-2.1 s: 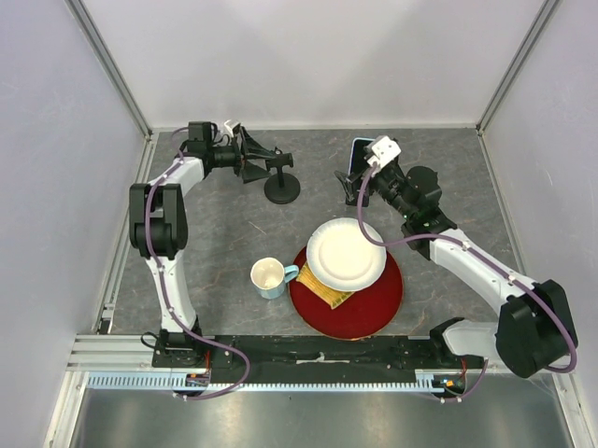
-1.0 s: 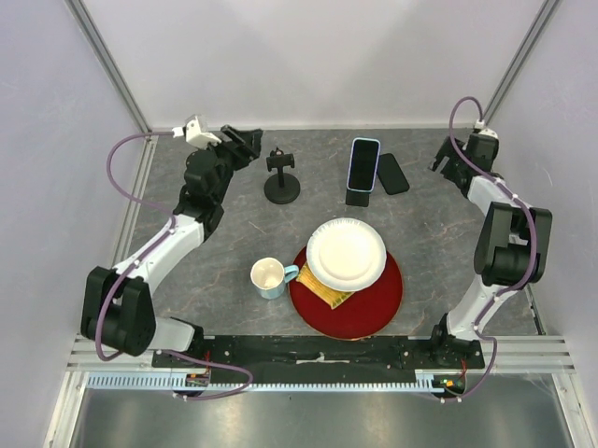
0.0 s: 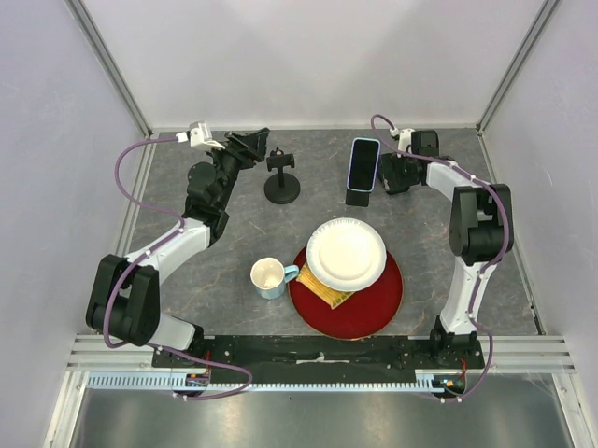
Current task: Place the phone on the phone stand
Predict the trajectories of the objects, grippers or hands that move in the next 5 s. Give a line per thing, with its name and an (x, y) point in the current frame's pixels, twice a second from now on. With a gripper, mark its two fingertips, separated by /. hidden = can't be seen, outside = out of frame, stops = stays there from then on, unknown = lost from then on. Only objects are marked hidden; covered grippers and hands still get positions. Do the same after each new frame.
black phone: (392, 174) (392, 174) (392, 174) (396, 177) (407, 186) (412, 190) (411, 190) (411, 190) (412, 191) (417, 186) (416, 150)
robot's left gripper: (250, 133)/(266, 128) (252, 134)/(268, 129) (253, 133)/(268, 129) (255, 135)/(270, 130) (256, 135)/(272, 131) (257, 135)/(273, 131) (258, 135)/(273, 131) (258, 136)/(273, 132) (259, 135)/(275, 132) (286, 123)/(299, 123) (334, 127)/(346, 132)
robot's right gripper: (385, 186)/(410, 179) (383, 181)/(408, 174) (382, 182)/(405, 175) (386, 182)/(407, 177) (403, 196)/(426, 193) (400, 195)/(427, 192) (399, 195)/(423, 192) (400, 193)/(421, 191) (400, 193)/(422, 191) (411, 190)/(434, 193) (408, 148)/(428, 153)

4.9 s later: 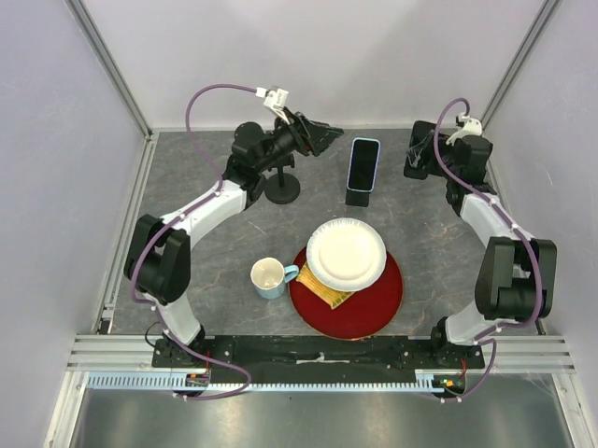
black phone: (420, 150) (381, 145) (352, 147) (331, 157) (302, 179) (249, 199) (208, 196) (214, 182) (227, 182) (244, 172) (261, 169)
robot's left gripper: (330, 126)/(342, 130) (338, 132)/(351, 137) (333, 134)/(346, 138) (321, 145)/(335, 146) (301, 161)/(302, 161) (236, 185)/(236, 185) (194, 191)/(194, 191) (193, 180)/(193, 180) (214, 178)/(214, 178) (210, 186)/(221, 189) (194, 190)/(216, 190)
robot's right gripper: (411, 151)/(431, 156) (360, 147)/(378, 145) (342, 159)/(361, 147) (330, 170)/(347, 152) (306, 190)/(319, 163) (269, 179)/(286, 152) (257, 173)/(253, 160) (246, 180)/(239, 178) (237, 185)/(233, 184) (242, 179)/(241, 179) (259, 169)/(258, 169)

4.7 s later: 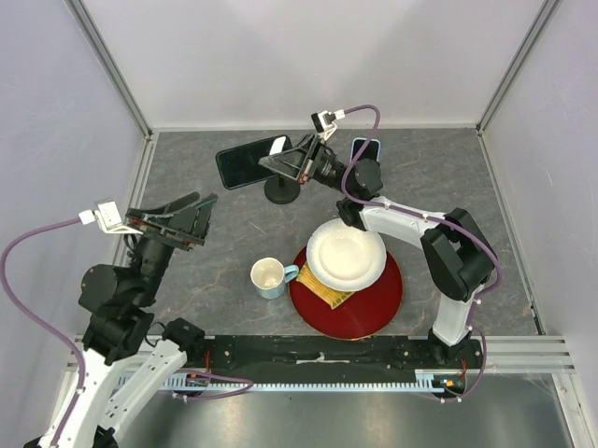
black phone: (254, 161) (268, 177) (280, 191) (285, 200) (286, 204) (280, 194) (282, 186) (285, 186) (292, 183) (312, 170) (329, 160)
robot's left gripper: (199, 191)/(215, 192) (217, 178)/(245, 179) (252, 193)/(274, 202) (267, 203)/(279, 210) (279, 211)/(280, 211) (274, 205)/(274, 205) (277, 196)/(278, 196) (279, 196)/(279, 196) (282, 197)/(282, 198) (251, 179)/(266, 180) (262, 181)/(269, 181)
robot's right gripper: (258, 162)/(258, 162) (260, 182)/(260, 180) (283, 192)/(282, 190) (287, 199)/(286, 196) (287, 190)/(282, 180) (291, 177)/(286, 169) (290, 176)/(285, 170) (291, 170)/(287, 165) (291, 168)/(290, 166) (302, 150)/(303, 149) (336, 146)/(339, 145)

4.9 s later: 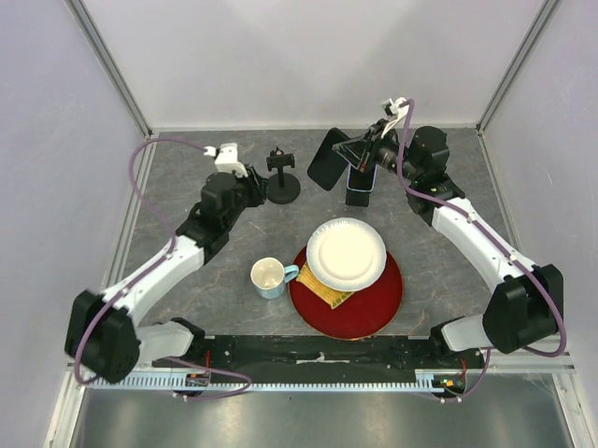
black phone: (329, 159) (329, 165) (323, 157) (299, 120) (298, 145) (297, 170) (293, 189) (274, 185) (254, 181) (241, 177) (237, 169)
robot's left gripper: (258, 180)/(266, 179) (268, 168)/(275, 169) (269, 161)/(273, 162) (269, 162)/(270, 162) (245, 153)/(264, 157) (282, 182)/(290, 192) (295, 195)/(295, 196) (253, 182)/(254, 183) (250, 183)/(251, 184) (249, 184)/(250, 186) (247, 176)/(248, 178)
robot's right gripper: (336, 145)/(338, 143) (334, 153)/(336, 151) (327, 144)/(329, 143) (301, 105)/(303, 103) (303, 153)/(304, 151) (297, 170)/(298, 168) (288, 175)/(288, 172) (270, 181)/(270, 158) (260, 185)/(257, 178) (264, 193)/(256, 181) (258, 191)/(255, 186)

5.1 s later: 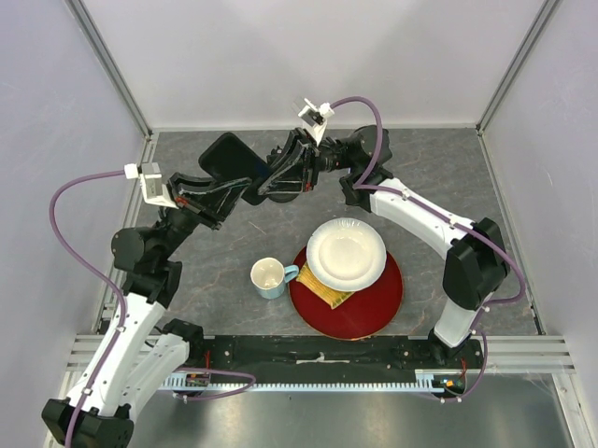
black phone: (236, 168) (235, 175) (237, 177) (238, 179) (228, 182) (224, 190) (226, 188) (234, 171) (241, 151) (235, 145) (227, 144)
robot's left gripper: (247, 175)/(248, 176) (227, 165)/(239, 178) (232, 158)/(240, 164) (233, 160)/(235, 161) (222, 163)/(224, 164) (216, 172)/(218, 172) (216, 174)/(217, 174) (218, 169)/(219, 169) (232, 136)/(233, 136) (229, 130)/(231, 129) (217, 130)/(219, 129)
robot's right gripper: (256, 188)/(256, 187) (256, 193)/(255, 190) (257, 194)/(255, 192) (258, 196)/(256, 194) (251, 187)/(247, 171) (251, 171)/(260, 152) (280, 155)/(291, 150) (280, 153)/(291, 148) (283, 161)/(300, 151) (282, 154)/(296, 145) (286, 160)/(294, 154)

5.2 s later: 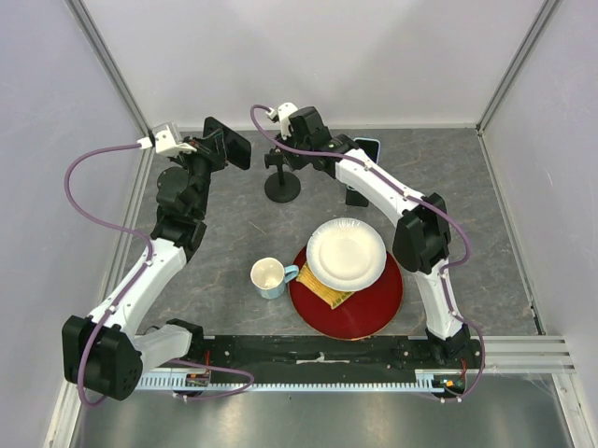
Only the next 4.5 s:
black phone: (227, 144) (241, 147) (253, 151) (260, 157) (262, 159) (260, 157) stops
black round-base phone stand: (282, 176) (281, 181) (282, 187) stops
robot's left gripper: (217, 130)/(219, 129) (233, 132)/(235, 132) (249, 135)/(251, 136) (263, 147)/(264, 148) (262, 147)/(263, 148) (253, 144)/(255, 144) stops
robot's right gripper: (287, 160)/(293, 156) (300, 161)/(300, 161) (307, 167)/(307, 167) (301, 169)/(305, 165) (301, 170)/(308, 162) (298, 175)/(303, 169) (298, 165)/(303, 158) (295, 162)/(301, 156) stops

